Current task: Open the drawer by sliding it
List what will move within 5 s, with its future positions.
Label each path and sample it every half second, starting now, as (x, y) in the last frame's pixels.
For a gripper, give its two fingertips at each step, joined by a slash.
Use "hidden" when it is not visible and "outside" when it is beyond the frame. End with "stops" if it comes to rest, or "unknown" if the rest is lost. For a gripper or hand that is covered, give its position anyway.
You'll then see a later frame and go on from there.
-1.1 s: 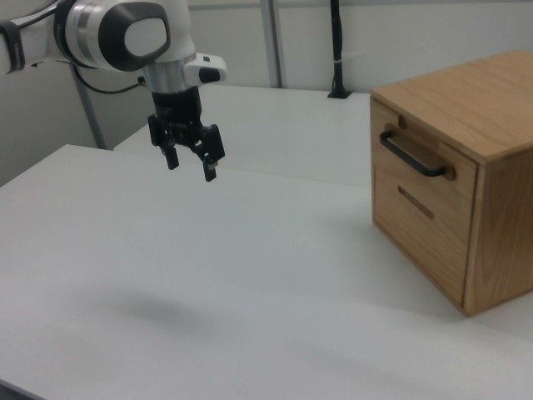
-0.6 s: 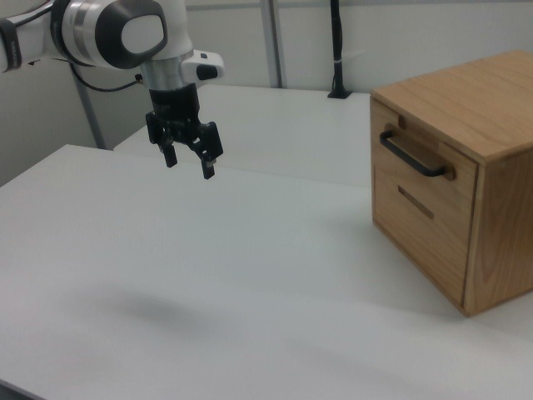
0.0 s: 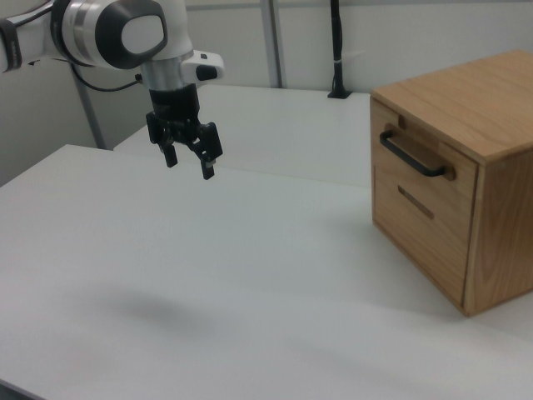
gripper: (209, 178)/(176, 167) (211, 180)/(176, 171) (217, 175)/(184, 164) (238, 178)/(225, 155) (279, 177)/(244, 165) (319, 169)/(272, 174) (354, 160)/(310, 180) (372, 147)/(332, 175) (402, 140)/(368, 170) (407, 146)/(387, 166) (411, 146)/(401, 159)

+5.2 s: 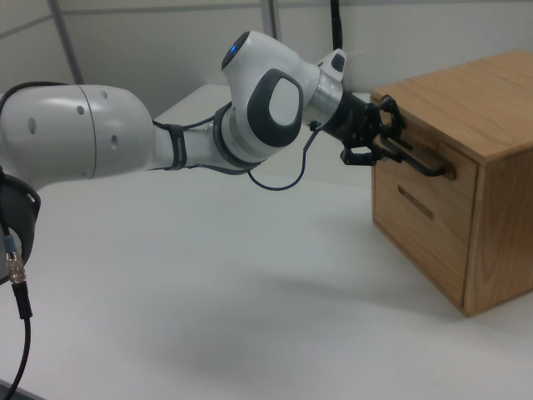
wooden drawer with black handle: (459, 150) (459, 150) (456, 151) (434, 161) (412, 170) (401, 175) stops
gripper: (411, 147)/(401, 159) (414, 151)/(406, 161) (414, 155)/(408, 163) (401, 160)/(395, 167) (362, 170)/(357, 178) (312, 157)/(310, 160) (305, 160)/(301, 165) (313, 163)/(299, 178) (331, 161)/(316, 177) (303, 157)/(276, 171) (211, 168)/(180, 158)

